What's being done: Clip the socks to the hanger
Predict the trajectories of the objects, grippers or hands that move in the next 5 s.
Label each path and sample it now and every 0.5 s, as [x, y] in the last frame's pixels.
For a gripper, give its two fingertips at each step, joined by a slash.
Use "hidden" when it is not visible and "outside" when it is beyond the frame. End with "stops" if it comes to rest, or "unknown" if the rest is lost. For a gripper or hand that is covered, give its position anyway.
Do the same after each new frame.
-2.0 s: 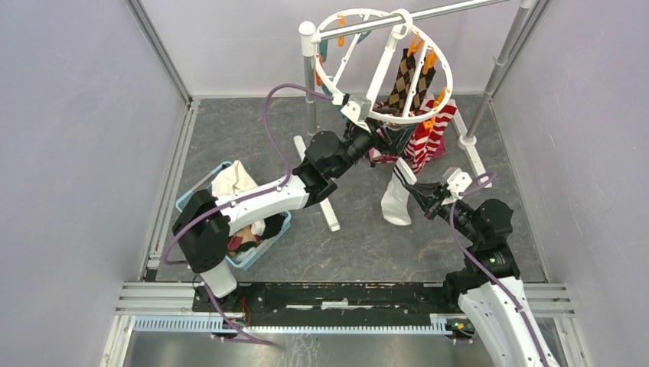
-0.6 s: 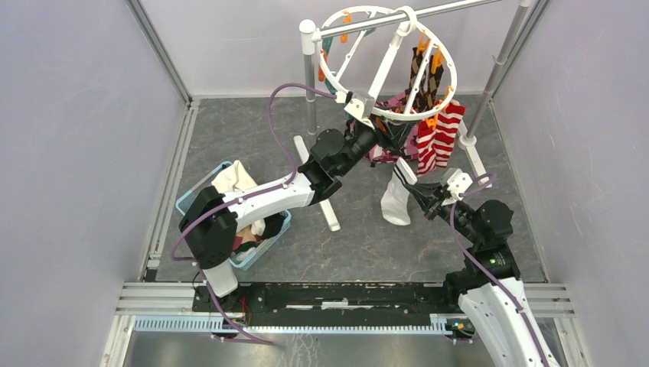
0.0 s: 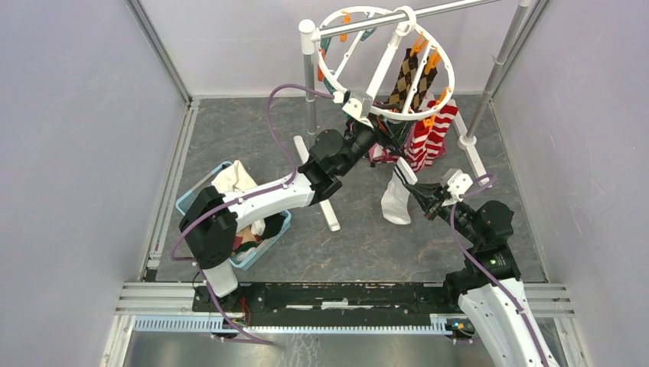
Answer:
white sock with black stripes: [398, 195] [398, 195] [398, 195] [397, 192] [397, 189] [396, 182] [395, 176] [393, 173] [391, 173] stops
robot's right gripper: [406, 183]/[406, 183] [406, 183]/[406, 183] [406, 182]/[406, 182] [406, 182]/[406, 182] [407, 181]/[407, 181] [408, 164]/[408, 164] [407, 157]/[407, 157] [405, 154]/[405, 154] [403, 154]/[403, 154] stops

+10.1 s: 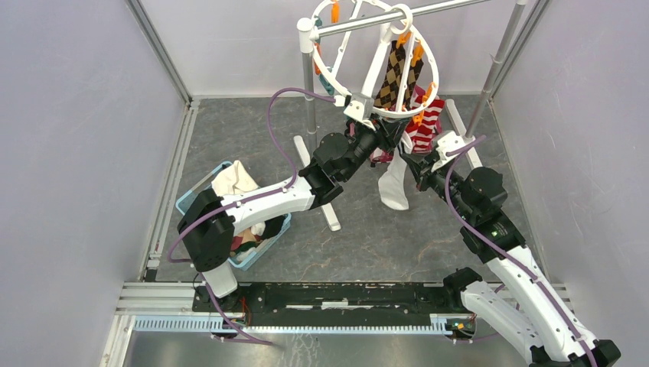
white round clip hanger: [375, 56] [375, 56] [374, 56] [374, 56] [375, 56] [383, 61] stops
robot's left gripper: [402, 112]/[408, 115] [402, 112]/[408, 114] [401, 112]/[407, 114] [401, 112]/[407, 114] [401, 112]/[407, 115] [394, 110]/[408, 115] [381, 113]/[405, 122] [377, 133]/[397, 149] [355, 185]/[367, 210] [314, 194]/[335, 211] [269, 180]/[281, 182]
robot's right gripper: [404, 152]/[404, 152] [398, 152]/[398, 152] [400, 152]/[400, 152] [401, 149]/[401, 149] [403, 149]/[403, 149] [402, 148]/[402, 148] [405, 147]/[406, 147] [408, 149]/[415, 146] [407, 175]/[433, 160] [388, 208]/[408, 188] [379, 214]/[396, 195]

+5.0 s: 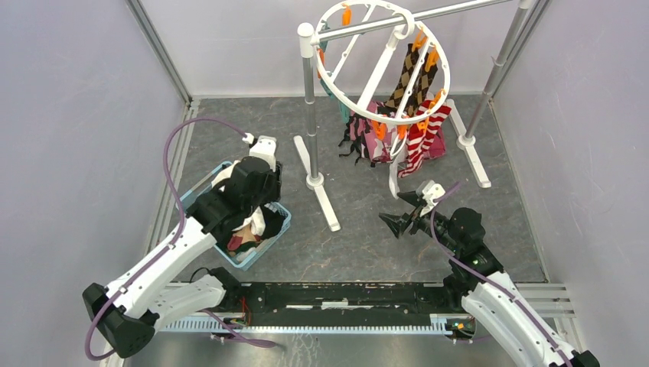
white sock with black stripes: [396, 167] [381, 164] [377, 164] [366, 158] [359, 156] [351, 152] [346, 149] [345, 148] [349, 151] stops
white sock with black stripes: [257, 221] hidden [266, 218] [264, 220] [255, 215] [291, 197] [332, 206] [354, 215] [357, 213] [369, 203] [376, 198]
robot's left gripper: [267, 180]/[279, 182] [238, 207]/[252, 221] [225, 220]/[236, 234] [229, 222]/[229, 222] [211, 201]/[211, 201] [258, 185]/[258, 185] [332, 216]/[332, 216] [348, 213]/[348, 213] [349, 216]/[349, 216] [341, 209]/[346, 217] [333, 206]/[338, 209]
robot's right gripper: [379, 213]/[396, 194] [378, 214]/[394, 195] [377, 215]/[393, 195] [377, 214]/[393, 195] [377, 215]/[393, 195] [375, 217]/[390, 196] [370, 225]/[381, 201] [355, 240]/[363, 215] [347, 232]/[353, 217] [360, 211]/[360, 211] [373, 203]/[373, 203]

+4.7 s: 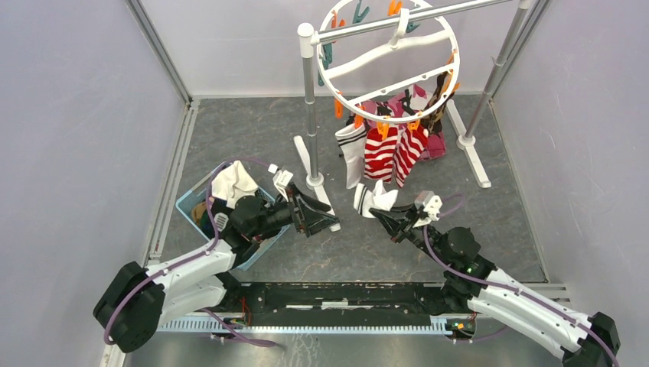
white sock with black stripes: [352, 153] [354, 155] [357, 156] [359, 156] [360, 157] stops
white sock with black stripes: [374, 199] [377, 197] [377, 196] [381, 196] [369, 201] [354, 208] [350, 223] [353, 229] [354, 229] [364, 215] [370, 208]
robot's left gripper: [331, 207]/[338, 217] [341, 207]/[343, 204] [359, 206]/[358, 200] [362, 202]/[362, 202] [354, 193]/[354, 193] [338, 205]/[338, 205] [338, 217]/[338, 217] [342, 217]/[342, 217] [344, 213]/[345, 216] [300, 160]/[320, 176] [318, 136]/[333, 151]
robot's right gripper: [371, 207]/[371, 207] [372, 204]/[372, 204] [371, 202]/[371, 202] [375, 204]/[375, 204] [378, 207]/[383, 203] [373, 214]/[393, 196] [360, 227]/[375, 200] [355, 233]/[362, 213] [358, 221]/[358, 221] [377, 202]/[377, 202] [379, 201]/[379, 201]

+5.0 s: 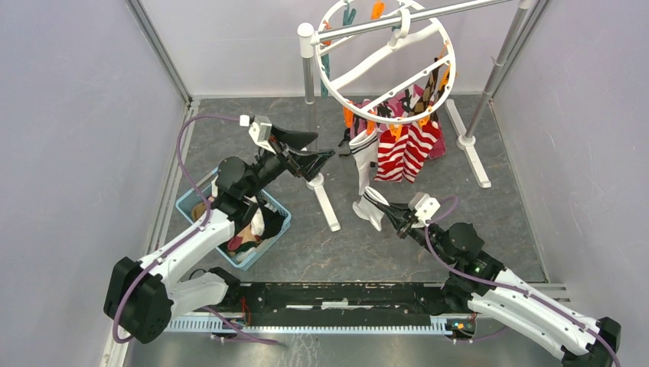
white sock with black stripes: [364, 158] [364, 158] [364, 158] [364, 158] [365, 158] [367, 158] [376, 158] [381, 156] stops
white sock with black stripes: [370, 208] [370, 207] [370, 207] [370, 207] [370, 207] [368, 206] [363, 203] [360, 197] [361, 185] [365, 177] [364, 177]
robot's left gripper: [318, 134]/[333, 150] [331, 120]/[350, 129] [337, 113]/[355, 120] [345, 112]/[359, 117] [349, 108]/[361, 113] [356, 108]/[362, 111] [365, 110]/[372, 113] [368, 113]/[375, 115] stops
robot's right gripper: [378, 201]/[378, 201] [377, 202]/[377, 202] [377, 202]/[377, 202] [379, 201]/[379, 201] [381, 200]/[381, 200] [381, 200]/[381, 200] [375, 200]/[375, 200] [374, 184]/[374, 184] [371, 172]/[371, 172] [376, 166]/[376, 166] [377, 165]/[377, 165]

